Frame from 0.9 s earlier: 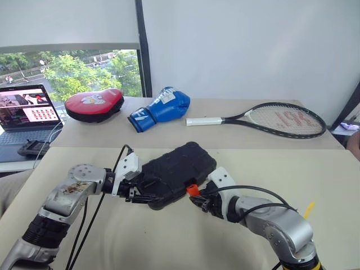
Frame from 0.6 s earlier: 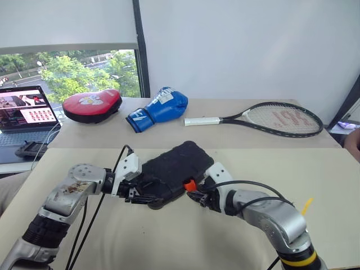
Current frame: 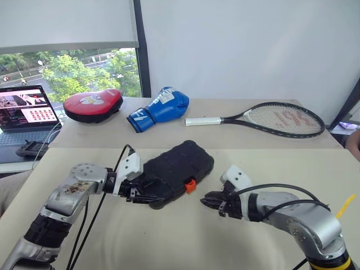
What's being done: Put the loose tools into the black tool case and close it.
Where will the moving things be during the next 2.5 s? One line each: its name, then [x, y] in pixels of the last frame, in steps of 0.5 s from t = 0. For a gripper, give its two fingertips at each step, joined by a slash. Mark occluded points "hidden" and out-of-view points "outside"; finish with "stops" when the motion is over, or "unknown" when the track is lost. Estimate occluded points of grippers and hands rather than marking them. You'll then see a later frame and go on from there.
black tool case with orange latch: [174, 174] [170, 172] [165, 169] [167, 169] stops
left gripper: [164, 199]/[157, 181] [166, 199]/[157, 182] [166, 200]/[157, 182] [161, 200]/[151, 182] [156, 201]/[145, 181] [145, 208]/[133, 189]
right gripper: [200, 200]/[204, 195] [188, 186]/[192, 183] [188, 176]/[192, 172] [202, 183]/[210, 174] [217, 190]/[229, 176] [242, 205]/[259, 185]

